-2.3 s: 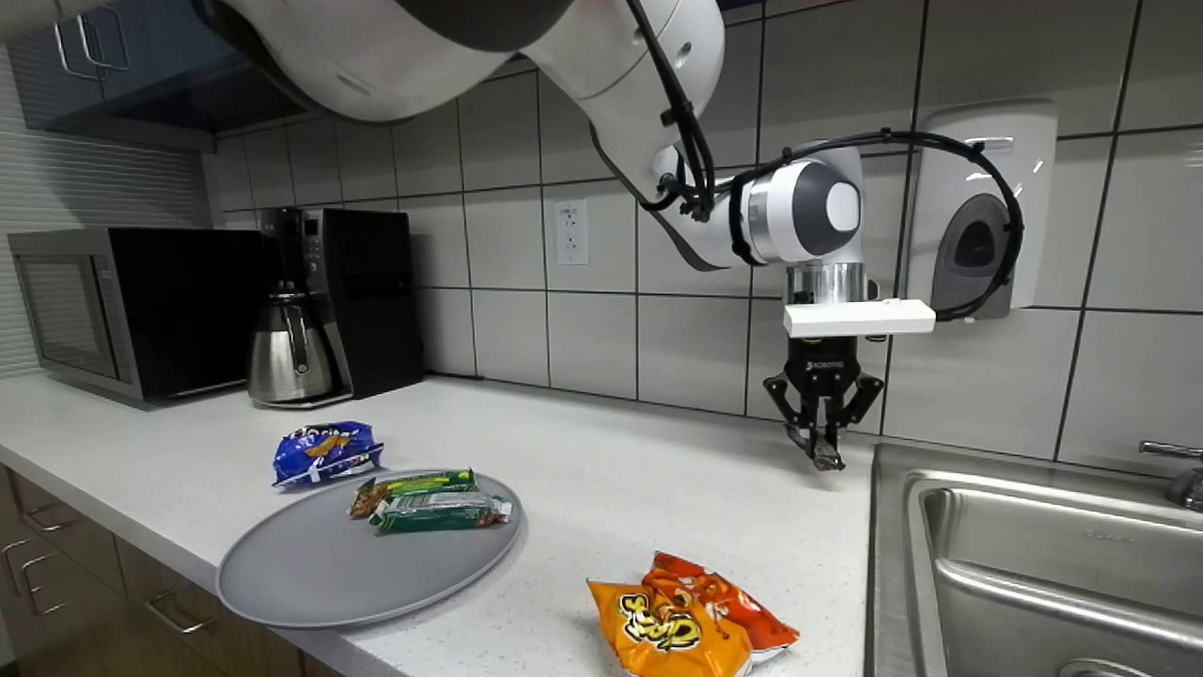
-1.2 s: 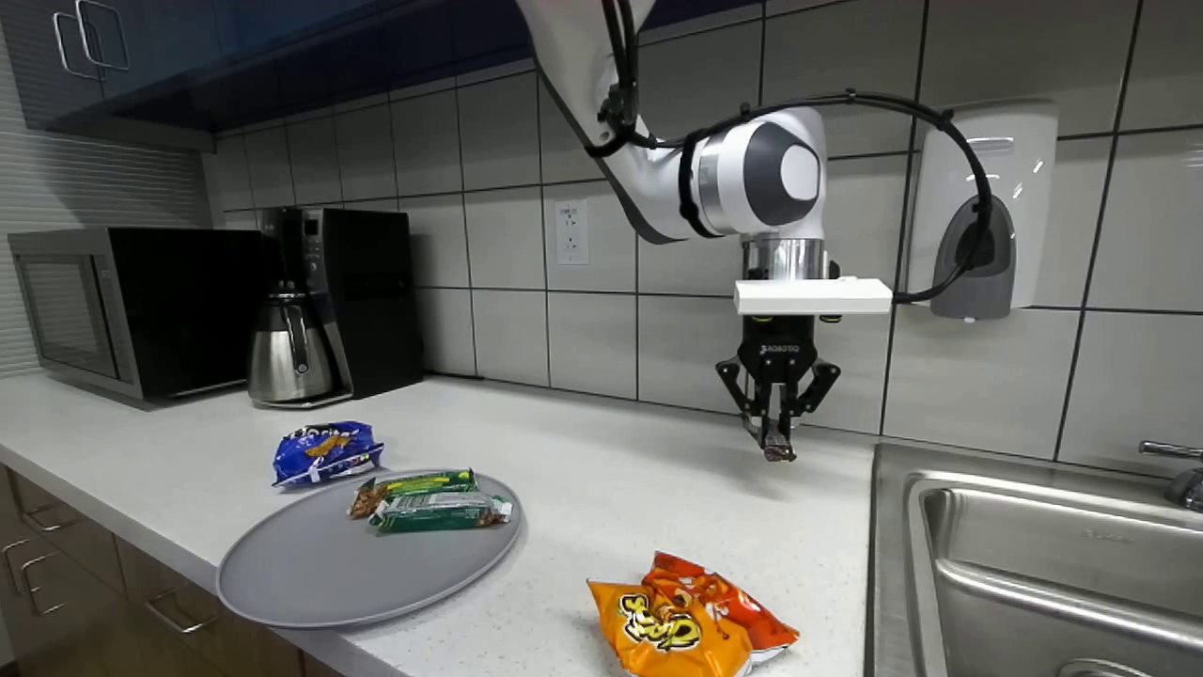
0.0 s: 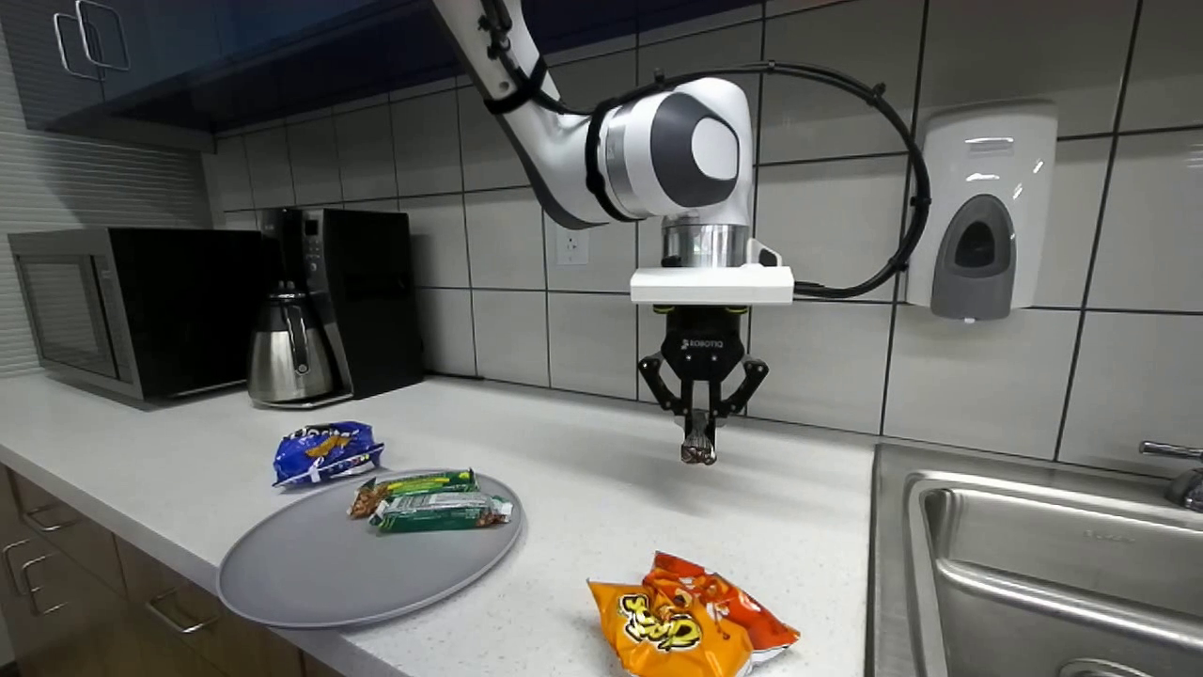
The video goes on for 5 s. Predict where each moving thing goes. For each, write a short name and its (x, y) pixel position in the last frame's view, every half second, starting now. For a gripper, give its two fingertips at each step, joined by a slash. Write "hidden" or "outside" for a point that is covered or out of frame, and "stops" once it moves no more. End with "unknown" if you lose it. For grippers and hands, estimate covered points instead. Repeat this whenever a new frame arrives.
dark brown candy bar: (699, 438) (696, 438) (682, 448) (666, 450) (642, 454) (626, 457) (609, 460) (592, 462) (571, 462) (551, 461) (512, 472)
gripper: (709, 453)/(692, 452) (709, 451)/(690, 450) (693, 462)/(673, 461) (679, 463)/(659, 461) (650, 468)/(632, 466) (626, 473)/(610, 471) (604, 480)/(590, 478) (590, 477)/(578, 475) (567, 480)/(556, 478) (546, 473)/(535, 471) (507, 486)/(497, 484)

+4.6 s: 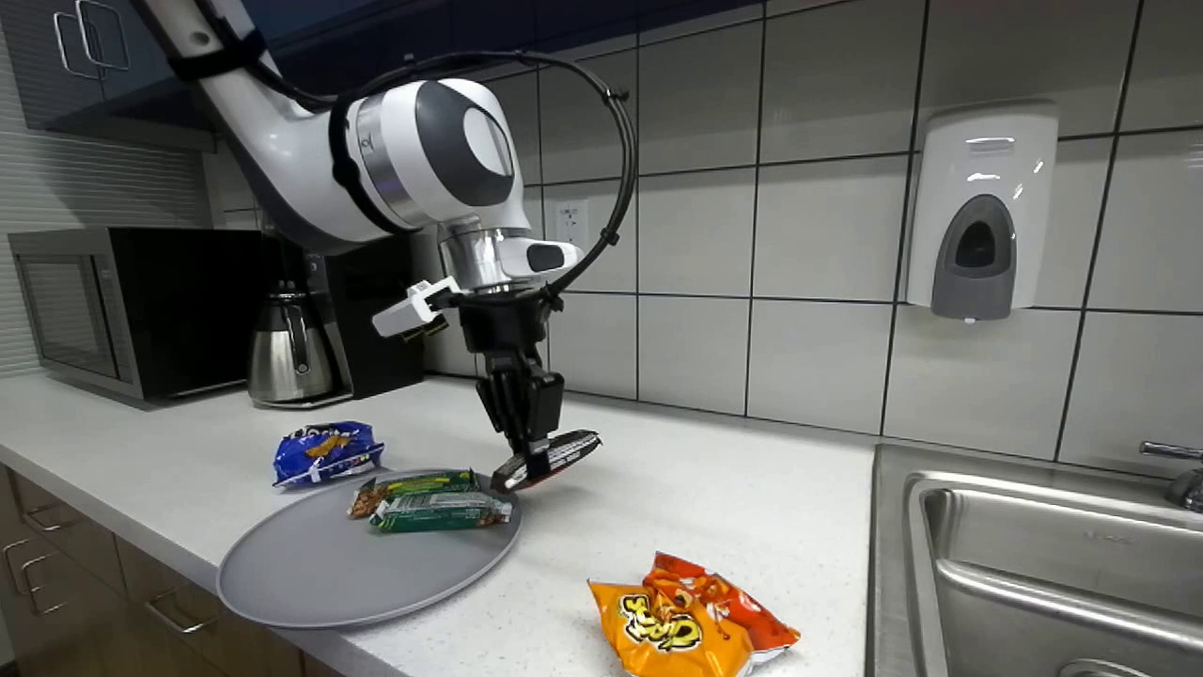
dark brown candy bar: (547, 461) (504, 475) (461, 489) (423, 512) (415, 519) (417, 524) (421, 538) stops
gripper: (539, 475)/(529, 473) (498, 489)/(488, 486) (442, 505)/(437, 501) (402, 524)/(402, 518) (393, 531)/(395, 525) (394, 536)/(396, 528) (394, 548)/(399, 532) (393, 544)/(404, 511) (406, 524)/(412, 492) (424, 500)/(417, 472) (448, 479)/(418, 458)

